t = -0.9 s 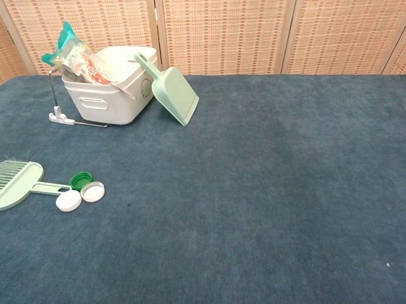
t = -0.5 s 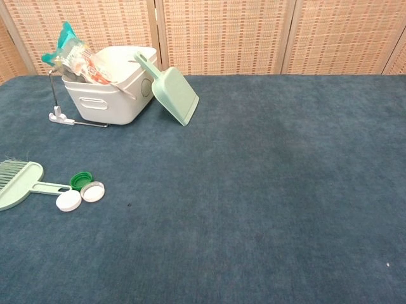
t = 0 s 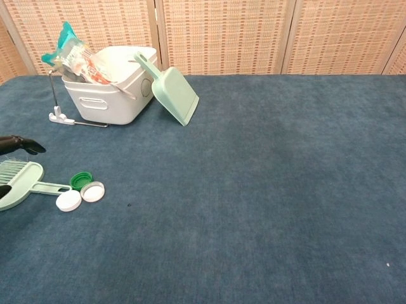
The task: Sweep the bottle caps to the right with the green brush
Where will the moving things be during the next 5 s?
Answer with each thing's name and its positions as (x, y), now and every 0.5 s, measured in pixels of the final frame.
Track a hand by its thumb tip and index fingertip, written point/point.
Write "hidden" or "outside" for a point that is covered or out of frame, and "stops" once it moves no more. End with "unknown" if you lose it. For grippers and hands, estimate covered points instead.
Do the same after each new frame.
light green brush: (17, 184) (17, 184) (17, 185) (17, 184) (17, 184) (19, 177) (40, 157) (52, 151) (59, 158) (68, 164) (98, 171)
green bottle cap: (81, 181) (81, 181) (81, 181) (81, 181) (83, 180) (84, 179) (84, 179) (84, 179) (84, 179) (88, 178) (120, 175)
white bottle cap: (69, 201) (69, 201) (69, 201) (69, 201) (69, 201) (69, 201) (69, 201) (69, 201) (66, 198) (69, 200) (94, 208)
translucent white bottle cap: (93, 192) (93, 192) (93, 192) (93, 192) (93, 192) (93, 192) (93, 192) (93, 192) (93, 192) (94, 192) (113, 193)
black and silver robot hand: (11, 187)/(45, 151) (39, 190)/(67, 163) (41, 196)/(62, 175) (46, 194)/(57, 181) (49, 191)/(54, 182) (50, 179)/(56, 168) (47, 138)/(55, 130) (47, 126)/(55, 121) (56, 133)/(63, 129) (67, 138)/(75, 135) (104, 145)/(112, 142)

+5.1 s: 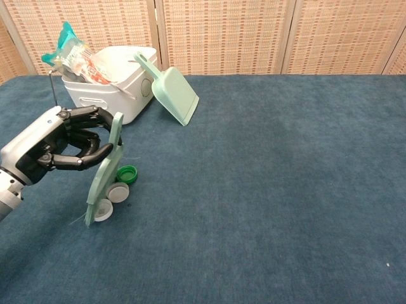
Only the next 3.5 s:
light green brush: (105, 172) (139, 171) (123, 149) (147, 165) (159, 173) (105, 155) (62, 180) (47, 192)
green bottle cap: (126, 175) (155, 174) (155, 174) (161, 175) (186, 182) stops
white bottle cap: (100, 210) (138, 219) (138, 219) (141, 222) (157, 232) stops
translucent white bottle cap: (117, 193) (147, 199) (147, 199) (152, 201) (171, 208) stops
black and silver robot hand: (112, 146)/(120, 144) (148, 145)/(155, 143) (134, 122)/(140, 121) (159, 139)/(165, 138) (171, 149)/(179, 147) (120, 137)/(127, 133) (90, 178)/(97, 169) (80, 186)/(96, 144)

